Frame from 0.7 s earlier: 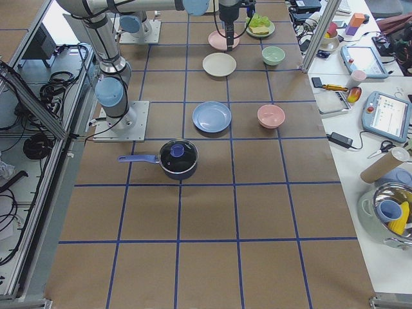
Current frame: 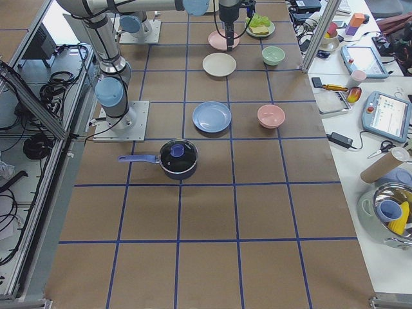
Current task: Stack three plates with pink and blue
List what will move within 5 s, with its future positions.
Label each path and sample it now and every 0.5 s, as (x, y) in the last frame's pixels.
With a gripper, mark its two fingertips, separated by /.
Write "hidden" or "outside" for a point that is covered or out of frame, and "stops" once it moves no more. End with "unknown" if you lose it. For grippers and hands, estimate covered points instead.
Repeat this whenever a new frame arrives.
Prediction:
blue plate: (212, 117) (212, 117) (212, 117) (212, 117) (212, 117) (212, 117) (212, 117) (212, 117) (214, 114) (216, 112) (219, 110)
pink plate: (224, 40) (224, 40) (224, 40) (224, 40) (224, 40) (225, 39) (229, 35) (233, 31) (229, 40) (224, 50) (219, 61)
right gripper: (230, 50)/(230, 48) (227, 74)/(228, 72) (225, 99)/(226, 96) (222, 117)/(223, 113) (220, 129)/(220, 125) (218, 137)/(218, 132) (216, 135)/(216, 132) (215, 133)/(215, 131) (217, 131)/(217, 128) (220, 128)/(220, 126) (222, 126)/(222, 123)
left gripper: outside outside outside outside outside (210, 44)/(217, 42) (215, 41)/(219, 39) (220, 37)/(222, 36) (218, 45)/(220, 44) (214, 56)/(216, 54) (210, 66)/(213, 64)

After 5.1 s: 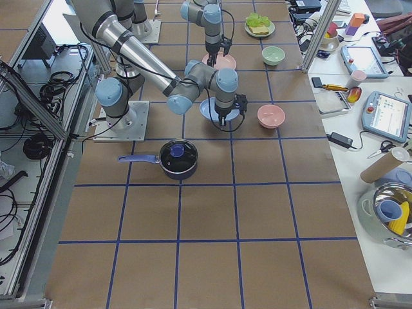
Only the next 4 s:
blue plate: (219, 109) (220, 93) (220, 77) (221, 64) stops
right gripper: (223, 126)/(223, 123) (220, 107)/(220, 104) (218, 88)/(218, 85) (216, 73)/(217, 71) (218, 70)/(219, 68) (225, 70)/(225, 67) (231, 69)/(231, 66) (235, 66)/(235, 62) (232, 59)/(232, 56)

